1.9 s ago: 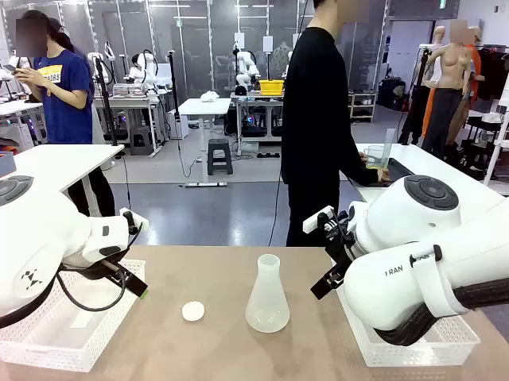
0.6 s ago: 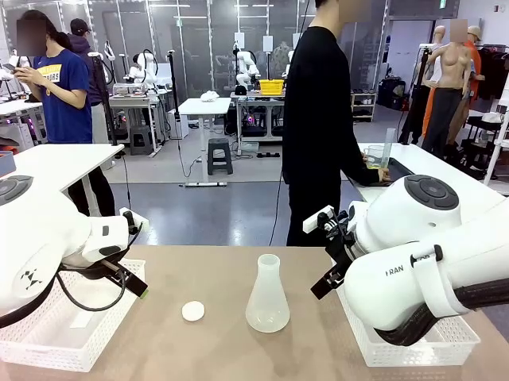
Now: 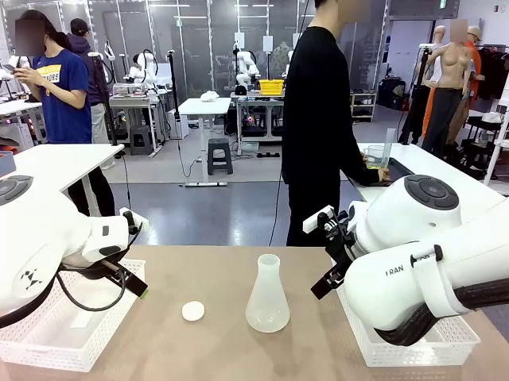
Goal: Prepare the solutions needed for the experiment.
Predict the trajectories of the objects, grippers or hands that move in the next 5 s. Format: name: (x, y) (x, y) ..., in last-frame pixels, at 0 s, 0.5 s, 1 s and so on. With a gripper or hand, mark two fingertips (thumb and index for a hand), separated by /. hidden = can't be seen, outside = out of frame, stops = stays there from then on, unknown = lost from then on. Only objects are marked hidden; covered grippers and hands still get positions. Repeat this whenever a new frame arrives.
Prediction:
plastic graduated cylinder: (386, 156) (386, 156) (386, 156) (386, 156) (386, 156) (386, 156) (385, 155) (374, 152) (341, 151) (283, 155) (248, 161)
clear plastic beaker: (375, 157) (375, 157) (375, 157) (375, 157) (375, 157) (375, 157) (375, 157) (374, 154) (360, 154) (313, 163) (282, 170)
hand on the left: (386, 169)/(390, 173) (386, 169)/(390, 173) (386, 169)/(390, 173) (386, 169)/(390, 173) (386, 168)/(390, 172) (387, 166)/(392, 170) (386, 161)/(391, 167) (376, 156)/(379, 164) (344, 156)/(345, 164) (287, 160)/(288, 170) (253, 165)/(251, 173)
hand on the right: (366, 155)/(368, 160) (366, 155)/(368, 160) (366, 155)/(368, 160) (366, 155)/(368, 160) (366, 155)/(368, 160) (368, 148)/(369, 156) (368, 145)/(369, 153) (366, 142)/(369, 148) (354, 139)/(359, 145) (314, 147)/(322, 152) (285, 152)/(295, 164)
robot's left gripper: (142, 294)/(117, 276) (142, 294)/(117, 276) (142, 294)/(117, 276) (144, 295)/(118, 278) (135, 274)/(112, 263) (138, 276)/(115, 264) (152, 235)/(147, 246) (115, 198)/(133, 234) (96, 197)/(112, 234) (102, 202)/(115, 239) (103, 202)/(117, 238)
robot's right gripper: (344, 273)/(317, 294) (344, 273)/(317, 294) (344, 273)/(317, 294) (343, 273)/(316, 293) (353, 246)/(323, 252) (350, 249)/(319, 256) (345, 238)/(319, 231) (343, 222)/(340, 197) (348, 226)/(353, 199) (348, 237)/(355, 209) (354, 234)/(359, 207)

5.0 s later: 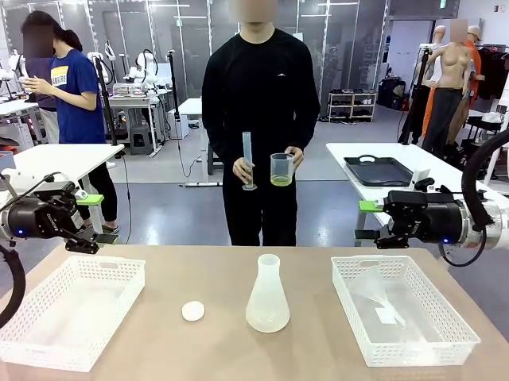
plastic graduated cylinder: (248, 161) (246, 174) (233, 187) (213, 201) (200, 212) (204, 213) (198, 212) (196, 214) (197, 217) (205, 216) (214, 215)
clear plastic beaker: (282, 170) (283, 189) (281, 204) (277, 215) (267, 222) (264, 225) (267, 223) (268, 220) (269, 222) (271, 227) (276, 229)
hand on the left: (253, 165)/(251, 173) (252, 179)/(249, 186) (240, 192)/(236, 200) (221, 205)/(216, 213) (209, 216)/(203, 225) (214, 217)/(208, 227) (208, 217)/(201, 226) (205, 220)/(200, 228) (207, 222)/(201, 231) (214, 221)/(209, 229) (223, 221)/(218, 229)
hand on the right: (285, 152)/(295, 164) (289, 169)/(298, 181) (287, 182)/(296, 192) (282, 192)/(291, 201) (273, 198)/(282, 207) (271, 201)/(280, 210) (273, 198)/(282, 207) (272, 195)/(282, 203) (273, 196)/(283, 204) (276, 201)/(286, 210) (283, 203)/(292, 212)
robot's right gripper: (354, 234)/(359, 207) (356, 232)/(356, 207) (366, 217)/(355, 210) (365, 215)/(356, 203) (376, 233)/(372, 241) (371, 238)/(376, 257) (373, 237)/(377, 255) (377, 236)/(386, 257) (369, 246)/(382, 264) (366, 255)/(379, 270) (364, 268)/(379, 280)

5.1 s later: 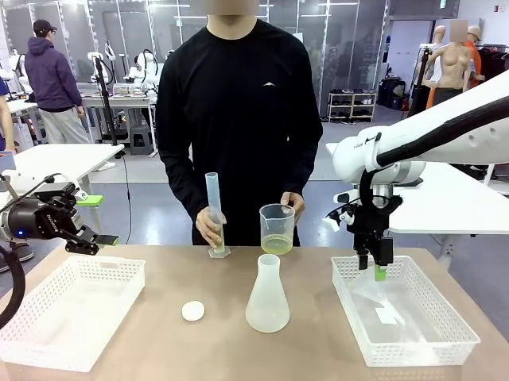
translucent plastic funnel: (373, 291) (373, 291) (372, 291) (372, 291) (373, 290) (374, 261) (376, 225) (376, 218) (376, 218) (375, 218) (319, 188)
robot's right gripper: (364, 269)/(380, 280) (369, 276)/(385, 282) (372, 282)/(381, 285) (374, 282)/(376, 282) (376, 282)/(376, 283) (376, 268)/(377, 268) (376, 219)/(377, 220) (381, 214)/(381, 215) (382, 223)/(382, 224) (381, 220)/(382, 222) (324, 194)/(324, 196)

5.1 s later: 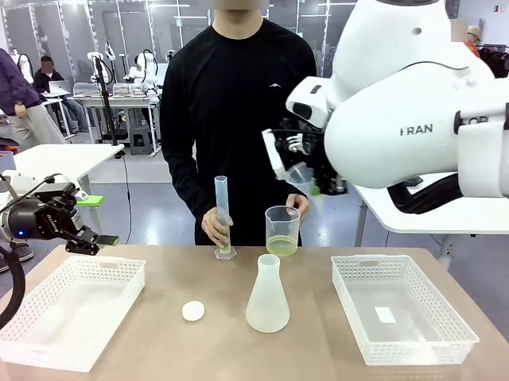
translucent plastic funnel: (305, 181) (252, 183) (247, 190) (247, 191) (249, 204) (262, 210) (263, 214) (263, 222) (264, 233) (266, 237) (267, 242)
robot's right gripper: (308, 187)/(309, 189) (254, 193)/(254, 194) (257, 198)/(258, 199) (257, 198)/(257, 200) (260, 215)/(261, 217) (272, 219)/(273, 220) (272, 223)/(272, 225) (268, 230)/(269, 232) (270, 242)/(271, 244) (271, 246)/(271, 248) (274, 253)/(275, 255)

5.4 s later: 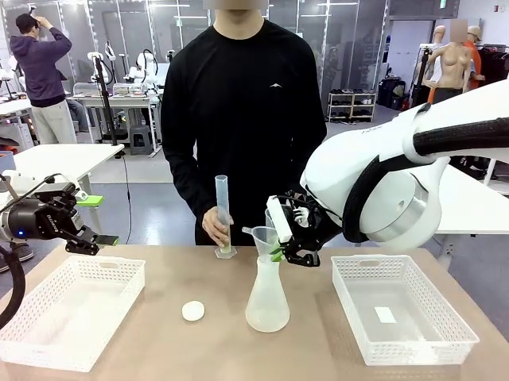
plastic graduated cylinder: (224, 217) (224, 216) (223, 216) (221, 216) (219, 216) (218, 217) (213, 213) (214, 212) (216, 212) stops
clear plastic beaker: (282, 229) (282, 228) (283, 226) (284, 225) (287, 223) (290, 221) (296, 208) (300, 206) stops
hand on the left: (233, 222)/(227, 231) (233, 221)/(227, 229) (232, 221)/(226, 229) (229, 221)/(223, 229) (227, 220)/(221, 230) (225, 220)/(219, 230) (214, 211)/(212, 224) (213, 206)/(209, 223) (214, 204)/(208, 224) stops
hand on the right: (288, 204)/(297, 214) (288, 202)/(298, 211) (289, 199)/(299, 209) (290, 198)/(300, 206) (292, 197)/(300, 206) (294, 196)/(299, 207) (299, 183)/(303, 195) (304, 177)/(313, 188) (301, 178)/(310, 186) (292, 182)/(304, 188) (287, 182)/(298, 186)
robot's right gripper: (271, 250)/(274, 262) (270, 241)/(280, 271) (270, 238)/(282, 273) (271, 236)/(284, 275) (271, 236)/(284, 275) (277, 208)/(288, 248) (334, 179)/(331, 213) (382, 206)/(375, 219) (378, 197)/(370, 213) (374, 203)/(379, 192) (386, 219)/(389, 189)

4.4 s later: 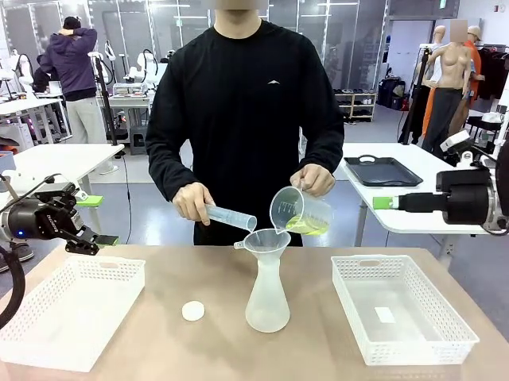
plastic graduated cylinder: (217, 214) (219, 212) (218, 209) (217, 207) (216, 205) (217, 202) (216, 204) (214, 207) (211, 210) (206, 209) (199, 209)
clear plastic beaker: (301, 212) (301, 210) (303, 210) (304, 210) (303, 208) (300, 207) (297, 211) (294, 216) (291, 221) (285, 220) (285, 213)
hand on the left: (215, 205)/(208, 224) (217, 203)/(210, 223) (216, 200)/(208, 220) (216, 198)/(207, 217) (216, 195)/(206, 214) (220, 191)/(207, 210) (220, 197)/(209, 212) (220, 205)/(210, 216) (220, 213)/(212, 221) (214, 213)/(207, 220) (208, 213)/(200, 218)
hand on the right: (293, 183)/(305, 188) (288, 182)/(299, 186) (286, 181)/(298, 186) (286, 182)/(297, 186) (280, 184)/(290, 187) (272, 187)/(279, 187) (277, 190)/(284, 193) (287, 193)/(293, 199) (296, 195)/(303, 206) (291, 195)/(299, 204) (289, 189)/(297, 197)
robot's right gripper: (373, 203)/(375, 199) (385, 215)/(390, 185) (380, 238)/(376, 208) (374, 240)/(373, 209) (374, 239)/(374, 207) (374, 239)/(374, 207) (374, 239)/(374, 207) (374, 239)/(374, 207) (374, 239)/(374, 207) (376, 238)/(369, 210) (364, 223)/(340, 203)

